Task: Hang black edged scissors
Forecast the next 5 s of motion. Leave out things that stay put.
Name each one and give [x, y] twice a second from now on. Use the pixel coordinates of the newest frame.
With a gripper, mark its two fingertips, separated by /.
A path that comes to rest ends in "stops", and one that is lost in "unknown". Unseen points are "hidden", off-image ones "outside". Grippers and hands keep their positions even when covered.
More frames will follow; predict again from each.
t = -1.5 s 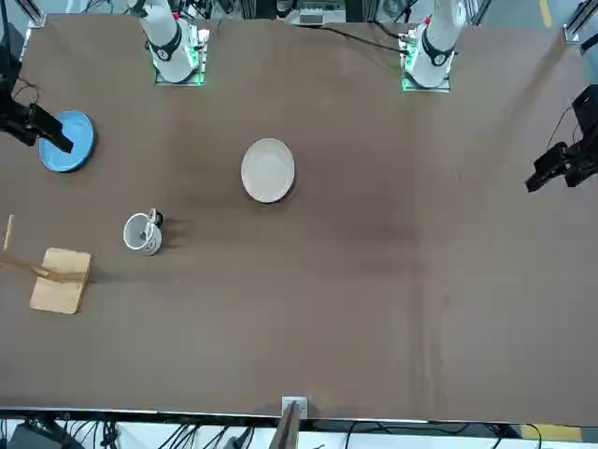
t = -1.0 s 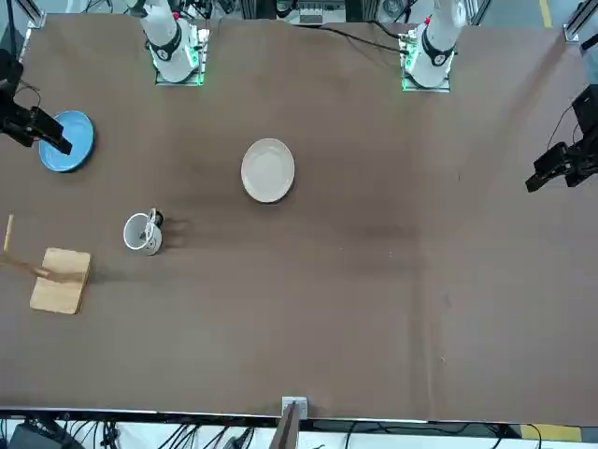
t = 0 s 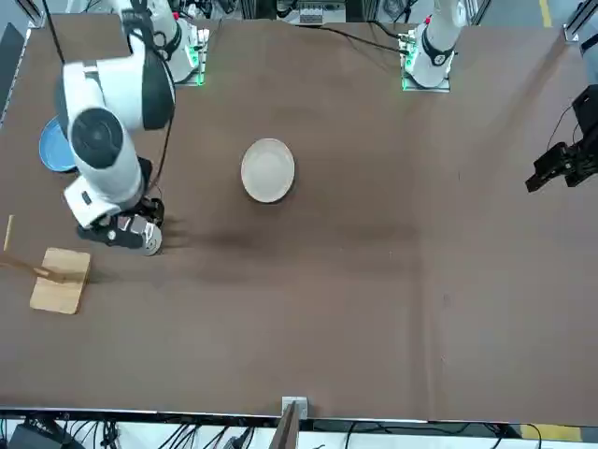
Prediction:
left gripper: [140, 210]/[159, 208] [141, 213]/[160, 212] [142, 216]/[162, 217] [142, 219]/[162, 221] [142, 220]/[160, 222] [144, 220]/[157, 221] [149, 220]/[153, 221] [149, 220]/[153, 221] [143, 216]/[148, 217] [135, 211]/[140, 212] [119, 209]/[124, 208]

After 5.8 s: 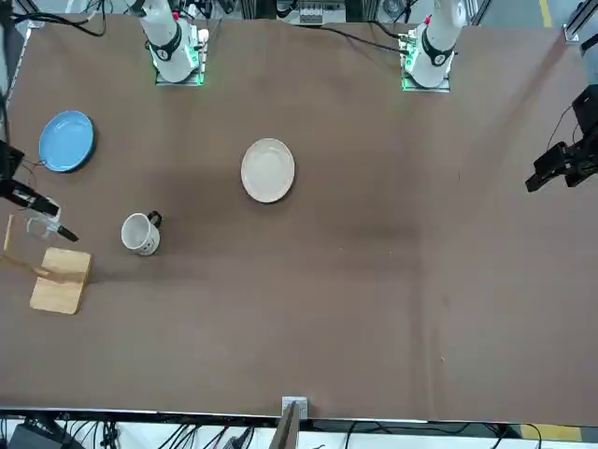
scissors with white handles and black blades: [49, 223] [22, 233] [15, 245] [14, 250] [12, 255] [10, 256] [8, 256] [7, 254] [7, 256] stops
left gripper: [55, 215]/[58, 210] [21, 224]/[24, 219] [7, 233]/[10, 227] [5, 237]/[8, 231] [2, 241]/[5, 236] [1, 241]/[3, 236] [0, 242]/[2, 236] [0, 245]/[3, 238] [12, 231]/[15, 223] [23, 216]/[26, 208] [35, 202]/[38, 194]

